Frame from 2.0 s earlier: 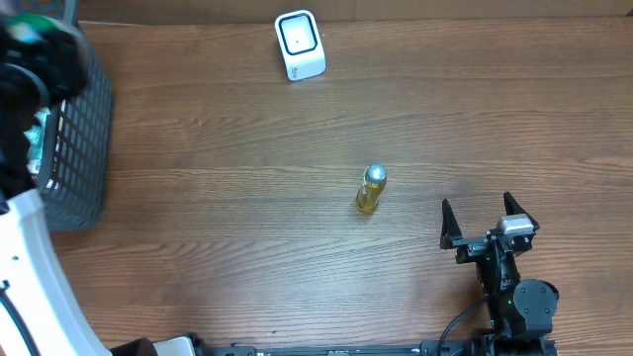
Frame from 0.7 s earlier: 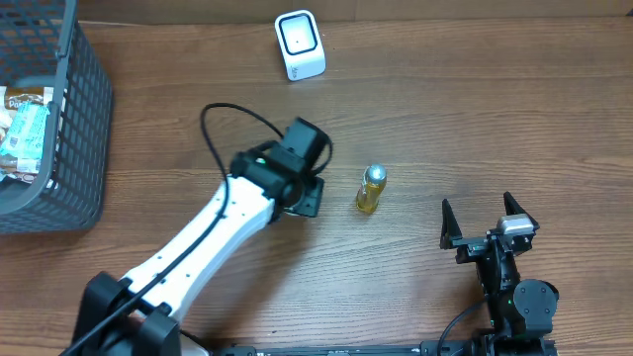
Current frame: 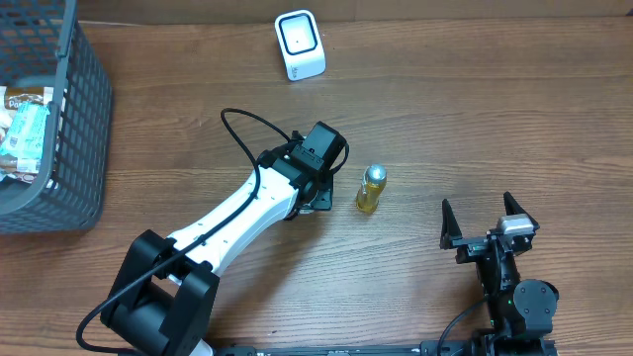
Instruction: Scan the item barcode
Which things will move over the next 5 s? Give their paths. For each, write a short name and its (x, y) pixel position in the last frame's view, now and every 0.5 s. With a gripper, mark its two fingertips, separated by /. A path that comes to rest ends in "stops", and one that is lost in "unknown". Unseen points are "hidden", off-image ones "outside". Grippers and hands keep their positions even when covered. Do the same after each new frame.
jar with green lid: (310, 194) (313, 194) (315, 195) (317, 196) (319, 198) stops
robot's left gripper: (291, 192)/(319, 193) (296, 191)/(324, 192) (299, 193)/(327, 193) (301, 195)/(330, 195) (302, 198)/(330, 198) (303, 199)/(334, 200) (297, 199)/(338, 201) (294, 192)/(335, 195) (297, 193)/(328, 194) (297, 198)/(327, 199) (301, 202)/(323, 203)

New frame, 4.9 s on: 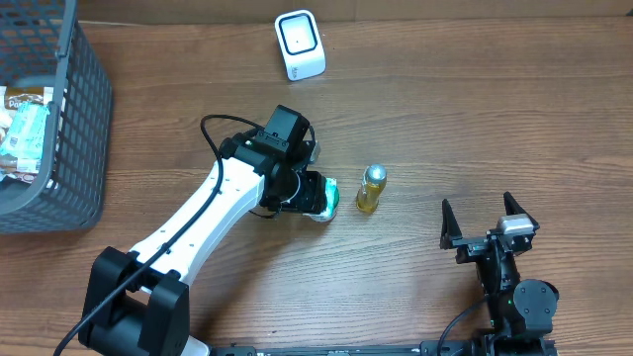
small teal tissue pack: (322, 197) (306, 195) (290, 194) (280, 193) hidden hidden (259, 208) (244, 201) (227, 196) (218, 202) (203, 212)
robot's left gripper: (300, 203)/(324, 204) (306, 203)/(319, 203) (308, 198)/(309, 198) (240, 204)/(241, 204) (239, 211)/(239, 211) (242, 214)/(250, 213) (241, 216)/(248, 216) (242, 209)/(242, 209) (229, 206)/(229, 206) (221, 211)/(221, 211) (210, 215)/(219, 216)

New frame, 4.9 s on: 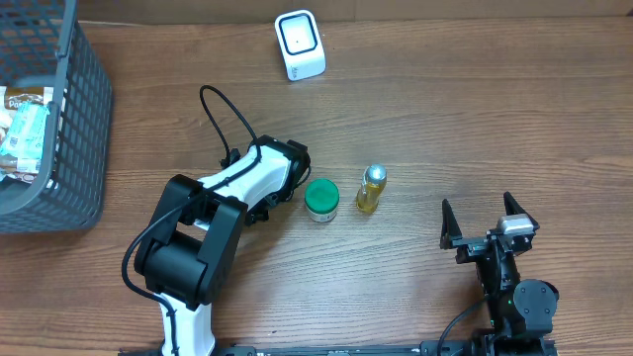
robot's left gripper: (210, 216)/(219, 217) (224, 202)/(230, 201) (239, 173)/(254, 171) (158, 127)/(214, 101) outside/(73, 16) outside outside outside/(40, 136) outside/(48, 121) (12, 135)/(63, 134) (24, 144)/(48, 143)

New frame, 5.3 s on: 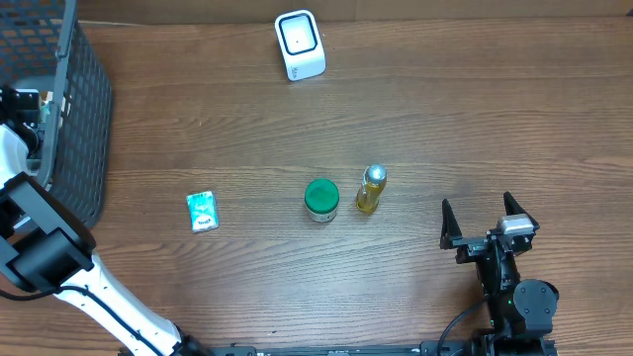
light teal wipes packet: (28, 132) (2, 87) (2, 48) (90, 76) (215, 156) (252, 191) (265, 215) (270, 226) stops
robot's left gripper: (26, 144)/(43, 143) outside/(2, 100) outside (110, 116)/(126, 110) (218, 176)/(231, 173) (250, 208)/(262, 205) (243, 219)/(274, 209) (260, 218)/(260, 218) (259, 241)/(261, 241) (258, 247)/(269, 244) (258, 246)/(273, 242)

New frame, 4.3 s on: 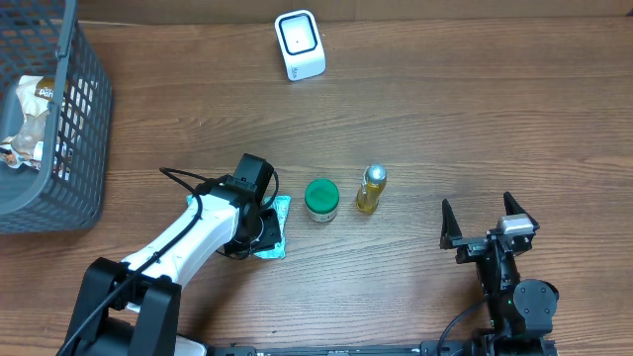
robot's left gripper: (259, 246)/(267, 244) (258, 246)/(273, 242) (257, 237)/(266, 235) (251, 239)/(261, 238) (250, 241)/(264, 239) (251, 245)/(264, 242) (247, 242)/(264, 239) (251, 242)/(268, 239) (258, 245)/(267, 243) stops

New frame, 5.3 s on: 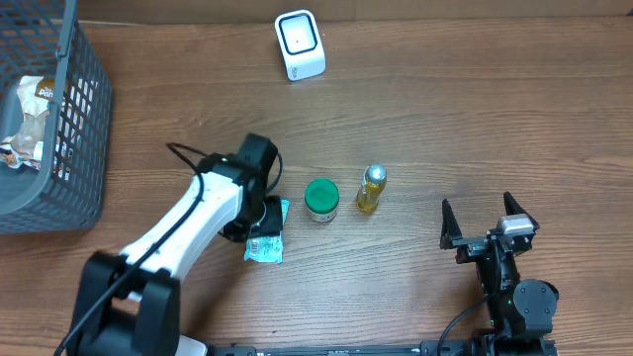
light teal wipes packet: (266, 231) (266, 231) (270, 222) (273, 212) (273, 211) (273, 211) (279, 209) (284, 207) (288, 204) stops
robot's left gripper: (256, 232)/(274, 230) (260, 242)/(260, 242) (259, 252)/(262, 252) (266, 235)/(269, 234) (258, 213)/(259, 213) (245, 223)/(248, 223) (264, 220)/(264, 220) (254, 214)/(256, 214) (271, 208)/(272, 208) (220, 181)/(234, 178) (190, 210)/(197, 208)

